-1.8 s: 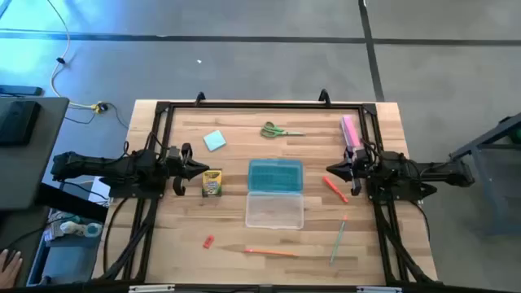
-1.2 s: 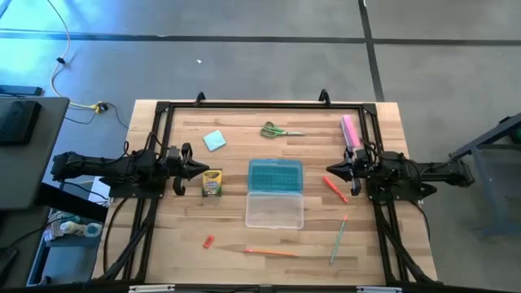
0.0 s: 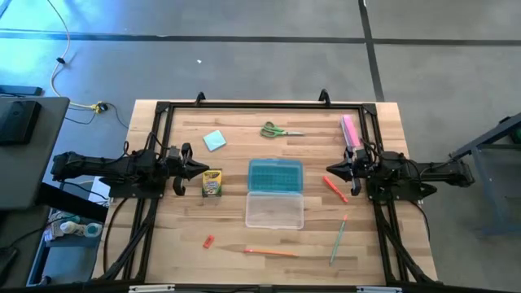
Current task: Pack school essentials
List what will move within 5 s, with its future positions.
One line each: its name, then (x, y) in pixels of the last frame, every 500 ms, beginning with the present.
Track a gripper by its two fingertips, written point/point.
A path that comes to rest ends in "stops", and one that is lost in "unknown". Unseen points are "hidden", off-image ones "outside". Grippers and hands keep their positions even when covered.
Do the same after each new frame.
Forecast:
red marker: (335, 190) (335, 190) (335, 190) (335, 190) (335, 190) (335, 190) (335, 190) (335, 190) (335, 190) (334, 191) (325, 185)
robot's right gripper: (327, 169)/(327, 169) (327, 169)/(327, 169) (327, 169)/(327, 169) (327, 167)/(327, 167) (344, 137)/(344, 137) (344, 151)/(344, 151) (332, 175)/(334, 174) (325, 182)/(334, 178) (324, 186)/(333, 182) (328, 189)/(331, 187) (327, 188)/(328, 188)

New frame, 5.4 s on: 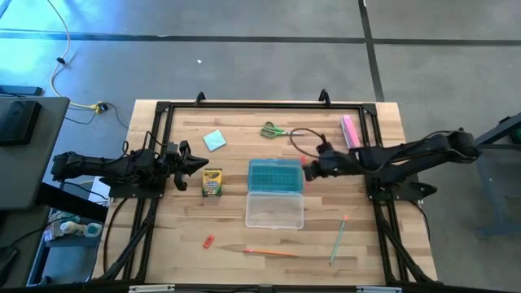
red marker: (306, 171) hidden hidden hidden hidden (275, 214) stops
robot's left gripper: (209, 162)/(209, 162) (209, 162)/(209, 162) (209, 162)/(209, 162) (209, 162)/(209, 162) (209, 161)/(209, 162) (206, 149)/(207, 153) (204, 144)/(204, 148) (200, 138)/(200, 144) (213, 178)/(217, 183) (208, 218)/(213, 224) (206, 235)/(213, 240)
robot's right gripper: (302, 168)/(302, 167) (275, 176)/(275, 175) (270, 200)/(271, 199) (270, 205)/(270, 204) (270, 207)/(271, 200) (276, 185)/(279, 180) (297, 159)/(302, 155) (320, 156)/(325, 152) (330, 156)/(335, 152) stops

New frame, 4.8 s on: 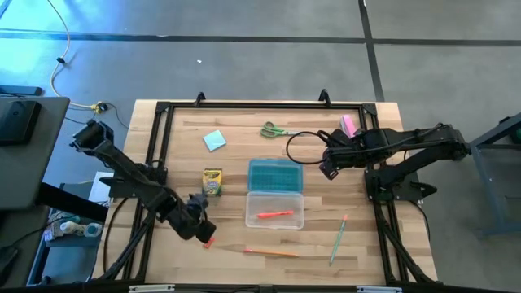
small red eraser: (208, 242) hidden hidden hidden hidden hidden hidden hidden (256, 206) (261, 201) (261, 205)
robot's left gripper: (204, 228)/(211, 233) (204, 231)/(211, 238) (205, 238)/(212, 245) (204, 238)/(212, 244) (204, 235)/(210, 240) (206, 236)/(208, 238) (207, 237)/(209, 239) (225, 223)/(227, 225) (260, 204)/(261, 207) stops

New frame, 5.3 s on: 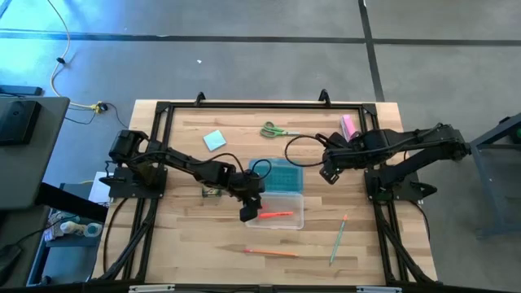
teal pencil: (339, 240) (339, 240) (339, 240) (339, 240) (339, 240) (339, 240) (337, 246) (309, 225) (284, 192) (277, 200) (277, 209)
robot's left gripper: (261, 199)/(262, 208) (261, 190)/(262, 198) (251, 164)/(253, 172) (250, 160)/(252, 168) (250, 160)/(252, 168) (250, 160)/(251, 168) (234, 159)/(235, 167) (224, 151)/(226, 158) (222, 151)/(223, 158) (213, 157)/(216, 164) (213, 160)/(216, 166)
robot's right gripper: (330, 161)/(334, 156) (336, 178)/(341, 175) (341, 202)/(347, 200) (341, 219)/(347, 219) (342, 218)/(348, 219) (341, 219)/(346, 219) (338, 222)/(339, 222) (305, 202)/(305, 202) (273, 172)/(273, 171) (262, 190)/(262, 190) (261, 199)/(261, 199)

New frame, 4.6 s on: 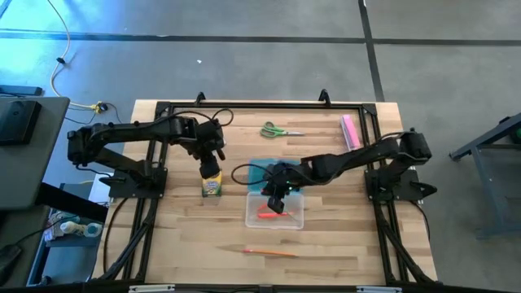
teal pencil: (276, 203) (277, 211) (278, 213) (276, 217) (274, 221) stops
robot's left gripper: (213, 158)/(216, 165) (213, 160)/(216, 167) (214, 164)/(216, 170) (214, 164)/(216, 171) (222, 178)/(224, 190) (236, 212)/(235, 226) (238, 236)/(237, 250) (240, 245)/(238, 259) (248, 244)/(247, 258) (250, 243)/(248, 257) (249, 242)/(249, 251)
robot's right gripper: (262, 193)/(262, 193) (262, 200)/(262, 200) (262, 204)/(262, 200) (262, 197)/(264, 192) (280, 171)/(284, 167) (291, 165)/(294, 160) (295, 167)/(299, 163) (298, 168)/(301, 163) stops

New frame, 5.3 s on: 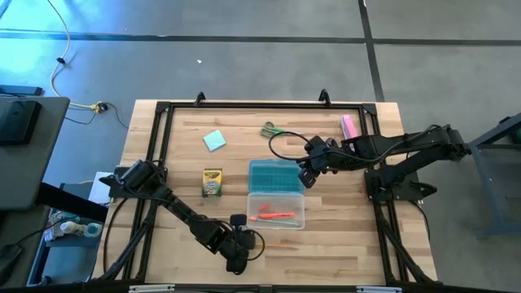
orange pencil: (269, 253) (269, 238) (269, 223) (271, 214) (273, 211) (274, 210) (275, 209) (273, 212) stops
robot's left gripper: (248, 245)/(248, 247) (250, 251)/(250, 252) (253, 232)/(253, 233) (251, 205)/(251, 206) (255, 197)/(254, 198) (256, 196)/(256, 196) (256, 198)/(255, 199) (257, 197)/(254, 203) (253, 183)/(251, 189) (242, 153)/(241, 160) (234, 149)/(234, 155)
robot's right gripper: (300, 165)/(303, 161) (300, 165)/(304, 161) (301, 165)/(305, 161) (301, 163)/(306, 159) (302, 161)/(306, 158) (303, 157)/(307, 154) (303, 157)/(308, 154) (303, 157)/(308, 154) (303, 155)/(308, 152) (300, 147)/(305, 145) (293, 131)/(299, 128)

